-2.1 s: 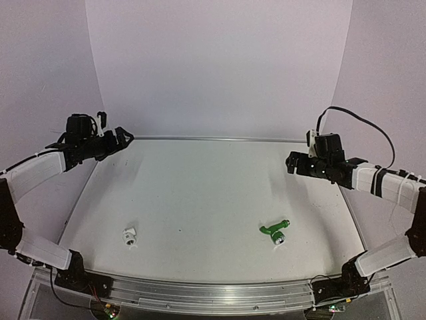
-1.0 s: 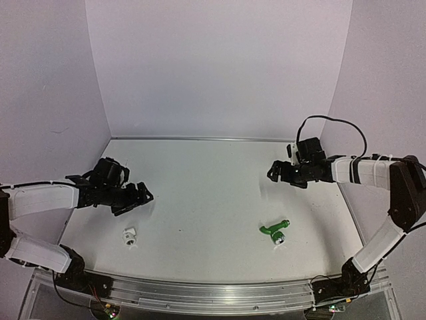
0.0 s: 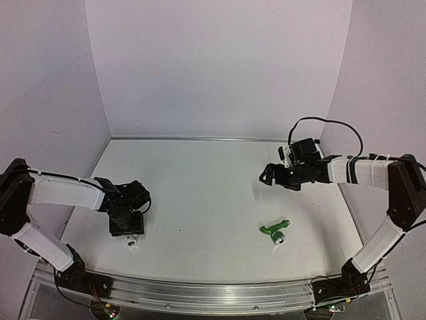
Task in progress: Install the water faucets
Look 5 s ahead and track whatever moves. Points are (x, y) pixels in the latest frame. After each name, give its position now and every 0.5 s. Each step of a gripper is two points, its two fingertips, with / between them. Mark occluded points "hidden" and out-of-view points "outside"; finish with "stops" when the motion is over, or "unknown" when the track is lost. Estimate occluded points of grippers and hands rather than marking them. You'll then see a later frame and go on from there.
white pipe elbow fitting: (130, 238) (140, 227) (172, 203) hidden hidden hidden hidden hidden (176, 200) stops
left gripper: (138, 234)/(123, 235) (147, 224)/(133, 224) (178, 199)/(165, 201) (180, 197)/(169, 195) (184, 190)/(171, 190) (186, 192)/(171, 191) (185, 192)/(167, 190) (186, 182)/(164, 179) (194, 174)/(183, 170) (202, 168)/(197, 165) (204, 167)/(200, 165)
right gripper: (259, 179)/(263, 176) (254, 182)/(258, 178) (230, 196)/(233, 193) (225, 197)/(228, 194) (230, 189)/(232, 186) (233, 189)/(236, 186) (233, 191)/(236, 187) (232, 197)/(236, 193) (254, 216)/(276, 211) (266, 226)/(288, 223) (270, 235)/(284, 231)

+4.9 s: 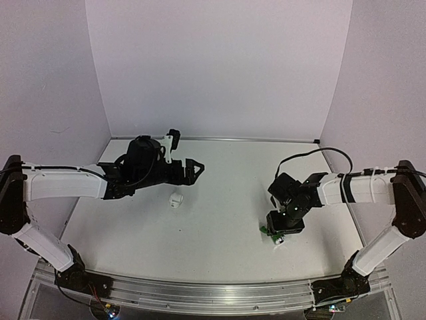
green faucet: (276, 231) (272, 231) (245, 194) (214, 179) (208, 193) (208, 195) (206, 186) (204, 177) (196, 179) (191, 178) (190, 178)
left gripper: (204, 167)/(200, 165) (202, 167)/(198, 165) (176, 146)/(172, 143) (194, 167)/(200, 153) (205, 183)/(212, 171) (207, 185)/(211, 178) (201, 177)/(205, 170) (196, 168)/(199, 162) (188, 175)/(190, 169) (183, 175)/(186, 169) (181, 173)/(183, 167)
right gripper: (270, 235)/(284, 231) (270, 237)/(279, 232) (244, 205)/(249, 197) (217, 191)/(220, 183) (212, 203)/(214, 193) (212, 204)/(214, 195) (208, 206)/(214, 197) (205, 208)/(214, 200) (191, 191)/(203, 183) (184, 185)/(194, 178) (187, 187)/(193, 177)

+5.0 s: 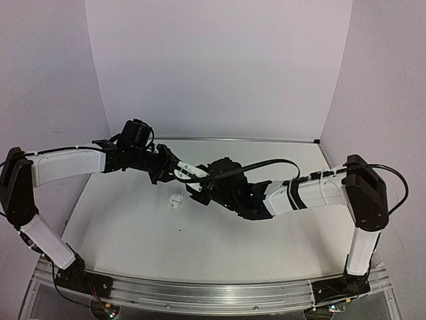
green faucet: (190, 178) (193, 180) (199, 176) (205, 174) (205, 171) (203, 165) (202, 162) (201, 162) (210, 164) (233, 169) (244, 172)
left gripper: (180, 173)/(183, 167) (176, 175)/(188, 156) (170, 163)/(182, 148) (190, 168)/(195, 160) (193, 166)/(194, 161) (189, 160)/(191, 156) (188, 157)/(190, 153) (187, 156)/(189, 152) (181, 156)/(183, 152) (172, 161)/(174, 157) (177, 188)/(181, 184)
right gripper: (187, 187)/(193, 177) (188, 184)/(194, 177) (192, 175)/(196, 169) (198, 171)/(201, 166) (198, 169)/(201, 164) (196, 165)/(198, 160) (195, 162)/(198, 157) (193, 161)/(196, 156) (202, 163)/(205, 159) (225, 169)/(229, 164) (236, 172)/(240, 167)

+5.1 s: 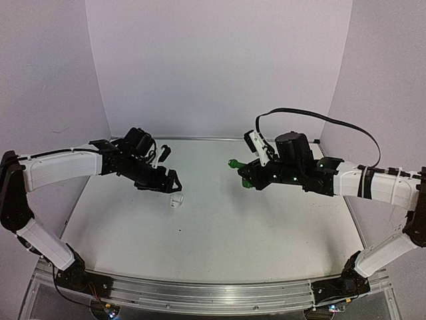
white pipe elbow fitting: (176, 200) (176, 200) (176, 200) (176, 200) (176, 200) (176, 200) (177, 197) (176, 182) (176, 132) (165, 132) (163, 134)
green faucet: (246, 172) (250, 174) (250, 175) (251, 174) (255, 173) (258, 172) (258, 174) (254, 171) (238, 158) (226, 155) (218, 129)
left gripper: (178, 192)/(182, 188) (173, 193)/(180, 190) (167, 189)/(186, 185) (166, 197)/(187, 185) (169, 205)/(184, 187) (174, 208)/(182, 193) (176, 203)/(182, 191) (174, 187)/(181, 177) (178, 136)/(181, 129) (164, 139)/(162, 129) (162, 139)/(160, 131)
right gripper: (238, 172)/(242, 167) (242, 175)/(246, 170) (242, 176)/(246, 170) (243, 176)/(248, 169) (247, 174)/(253, 167) (252, 174)/(258, 166) (251, 175)/(258, 167) (247, 173)/(253, 166) (233, 161)/(237, 153) (222, 156)/(223, 151) (216, 124)/(216, 135)

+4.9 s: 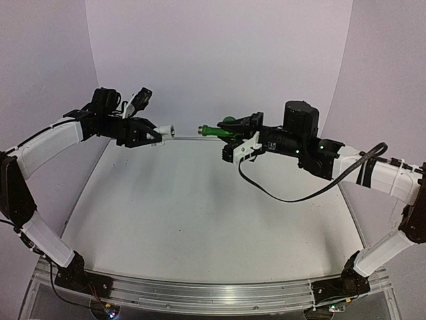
green faucet: (220, 130) (210, 126) (203, 129) (200, 130) (199, 130) (200, 131) (200, 130) (198, 129) (198, 133) (198, 138) (199, 142)
left gripper: (162, 139)/(160, 131) (165, 139)/(163, 131) (168, 141)/(166, 132) (168, 140)/(165, 131) (168, 140)/(165, 131) (169, 141)/(166, 131) (170, 140)/(166, 130) (167, 140)/(164, 128) (169, 141)/(165, 130) (170, 146)/(166, 135) (168, 148)/(164, 137)
right gripper: (218, 125)/(218, 136) (208, 121)/(209, 132) (201, 124)/(202, 136) (198, 124)/(199, 137) (196, 124)/(198, 136) (195, 125)/(198, 136) (196, 123)/(198, 135) (194, 123)/(196, 136) (194, 127)/(193, 140) (195, 132)/(194, 145) (195, 134)/(193, 146)

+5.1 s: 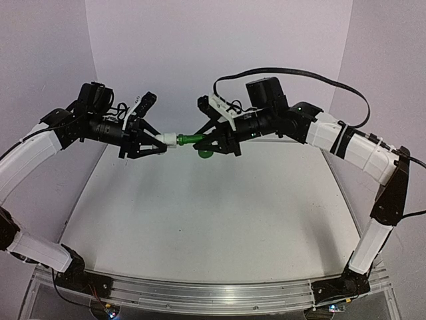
white pipe elbow fitting: (165, 141) (164, 138) (164, 144) (166, 155) (162, 168) (165, 166) (165, 167) (165, 167) (164, 165) (162, 153) (166, 143)
green faucet: (199, 143) (198, 141) (197, 150) (204, 166) (224, 188) (218, 202) (216, 206) (215, 209) (212, 201) (207, 164) (203, 139)
left gripper: (167, 149)/(163, 137) (166, 146)/(162, 132) (166, 152)/(163, 138) (169, 164)/(165, 150) (165, 175)/(161, 166) (169, 173)/(164, 166) (169, 174)/(164, 166) (169, 174)/(164, 167) (168, 171)/(163, 164) (165, 156)/(163, 151) (166, 145)/(165, 139)
right gripper: (195, 135)/(193, 147) (196, 132)/(193, 145) (197, 141)/(191, 154) (204, 158)/(198, 169) (223, 184)/(218, 192) (218, 198)/(213, 205) (217, 202)/(211, 209) (217, 205)/(210, 212) (215, 197)/(209, 204) (211, 159)/(206, 169) (207, 131)/(204, 145)

